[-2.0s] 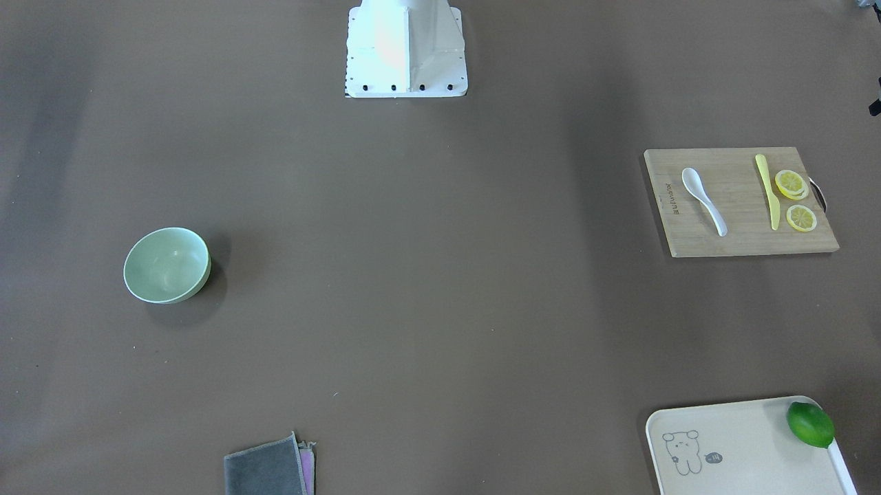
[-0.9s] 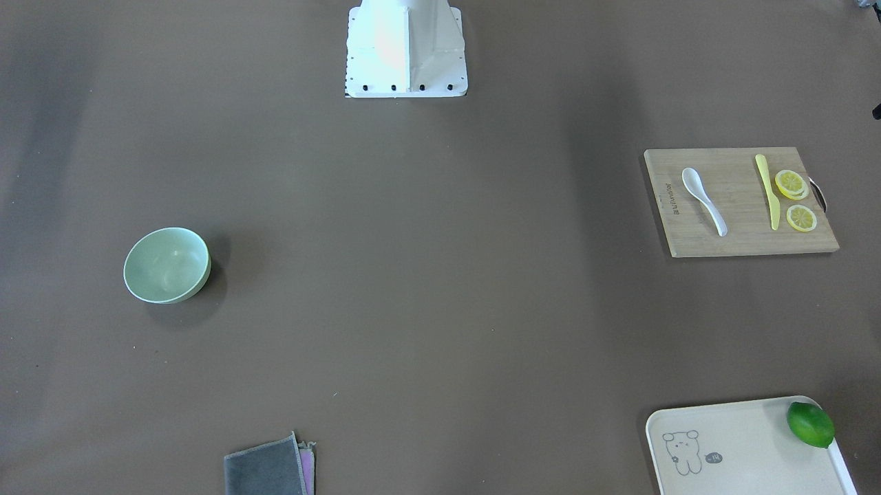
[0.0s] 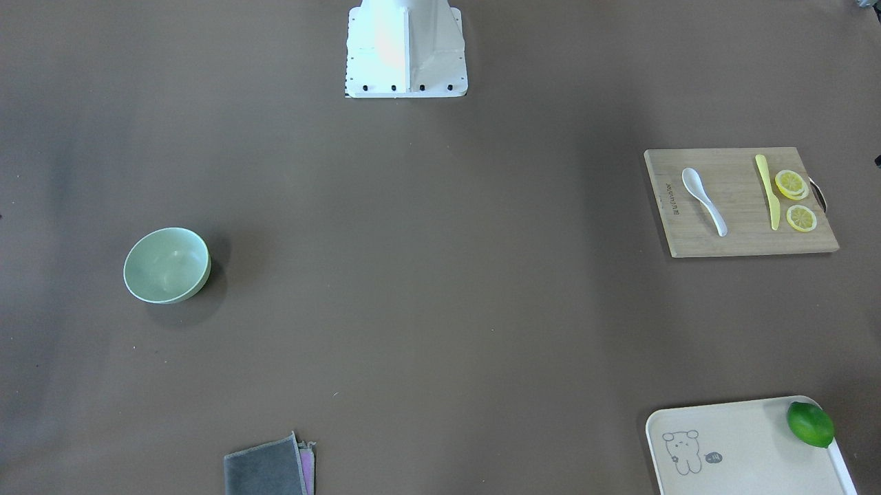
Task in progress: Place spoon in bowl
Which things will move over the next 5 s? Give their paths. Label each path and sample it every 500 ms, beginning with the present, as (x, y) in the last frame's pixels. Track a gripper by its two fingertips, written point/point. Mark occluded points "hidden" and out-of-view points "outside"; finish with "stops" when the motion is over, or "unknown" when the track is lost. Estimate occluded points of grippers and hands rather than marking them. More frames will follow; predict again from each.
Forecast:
light green bowl: (167, 265) (167, 265) (167, 265) (181, 270) (198, 276) (260, 261) (344, 236) (411, 216) stops
robot's left gripper: outside/(880, 168) outside/(862, 171) outside/(860, 169) outside/(859, 167) outside/(858, 166) outside/(854, 166) outside/(851, 167) outside/(847, 167) outside/(833, 166) (837, 194)/(792, 178) (771, 207)/(731, 206)
robot's right gripper: outside (137, 260)/(88, 257) (165, 274)/(127, 271) (157, 277)/(136, 275) (160, 279)/(158, 278) (246, 277)/(243, 276) (354, 237)/(352, 236) (387, 214)/(385, 214) (392, 222)/(363, 215) (317, 223)/(265, 216) (129, 211)/(65, 211)

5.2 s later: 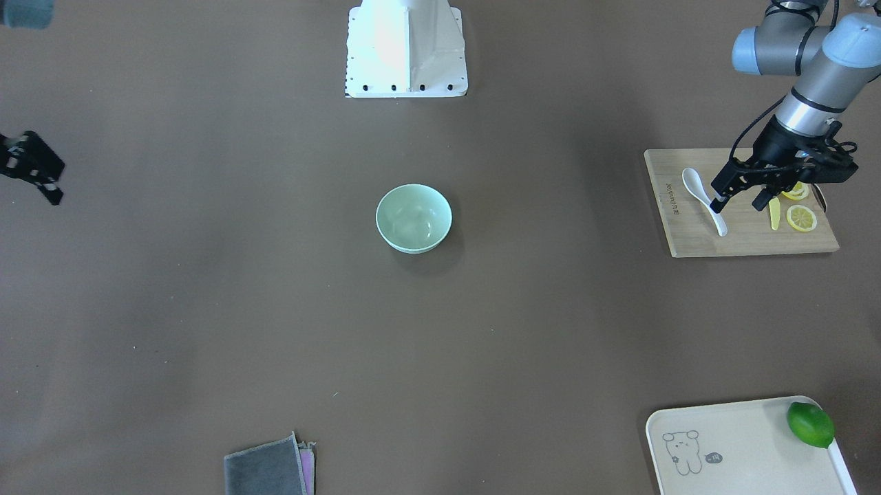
white spoon: (703, 199) (703, 199) (703, 199) (702, 199) (635, 204) (568, 208) (511, 213) (475, 222) (439, 230) (424, 234) (424, 234)
robot's left gripper: (756, 210)/(716, 211) (742, 216)/(706, 219) (734, 214)/(704, 217) (717, 216)/(703, 217) (703, 218)/(696, 218) (631, 232)/(624, 231) (491, 224)/(484, 224) (437, 223)/(430, 223) (442, 218)/(415, 219) (501, 192)/(459, 187) (648, 177)/(601, 170)
robot's right gripper: (63, 203)/outside outside outside outside outside outside outside outside outside outside outside

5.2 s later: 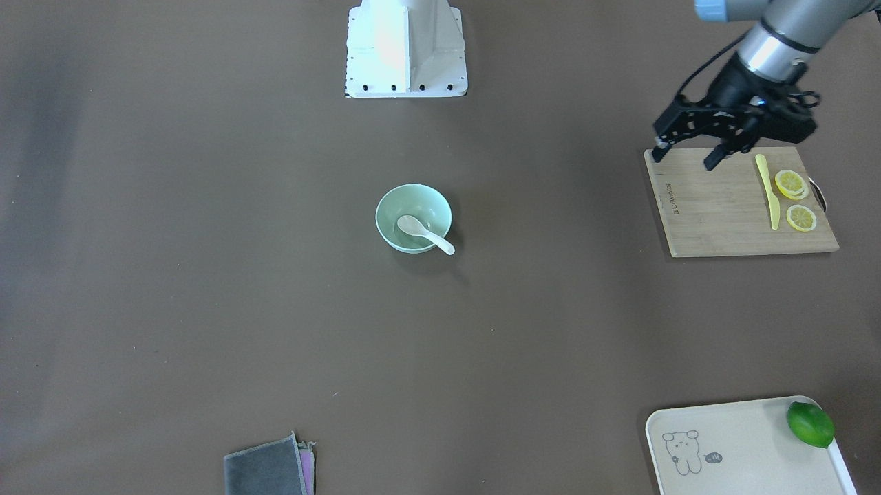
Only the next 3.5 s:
robot's left gripper: (703, 169)/(655, 161) (860, 155)/(810, 148) outside/(864, 145) outside/(870, 138) outside/(869, 127) stops

